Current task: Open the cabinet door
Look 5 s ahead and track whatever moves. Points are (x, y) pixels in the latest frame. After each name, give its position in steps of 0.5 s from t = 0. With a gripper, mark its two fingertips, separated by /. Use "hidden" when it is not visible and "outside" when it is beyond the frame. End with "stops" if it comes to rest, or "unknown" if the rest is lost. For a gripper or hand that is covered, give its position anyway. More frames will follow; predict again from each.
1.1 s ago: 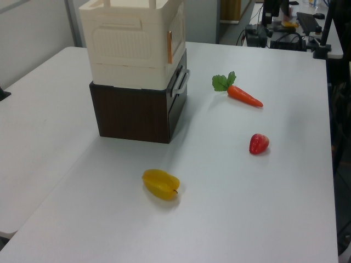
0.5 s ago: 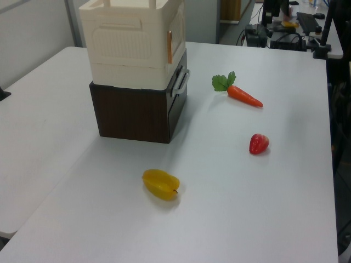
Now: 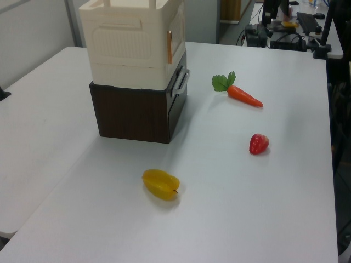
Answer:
cream cabinet door with copper handle: (175, 34) (175, 34) (175, 34) (175, 34) (175, 34) (174, 34) (175, 34) (179, 34) (190, 33) (202, 32) (209, 30)
gripper: (274, 19)/(269, 25) (258, 27)/(252, 31) (222, 32)/(217, 38) (197, 32)/(192, 39) (175, 44)/(170, 50) (170, 47)/(169, 48) (171, 47)/(170, 49) (179, 47)/(179, 48) (194, 46)/(194, 48) (231, 37)/(229, 42) (256, 29)/(252, 36)

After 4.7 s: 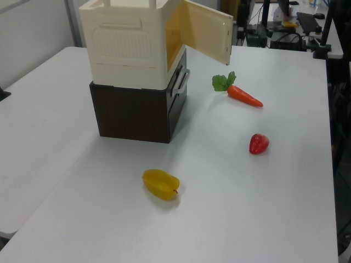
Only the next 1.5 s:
cream cabinet door with copper handle: (207, 31) (211, 29) (214, 28) (216, 27)
gripper: (242, 34)/(239, 40) (266, 20)/(262, 27) (285, 13)/(281, 19) (280, 17)/(274, 24)

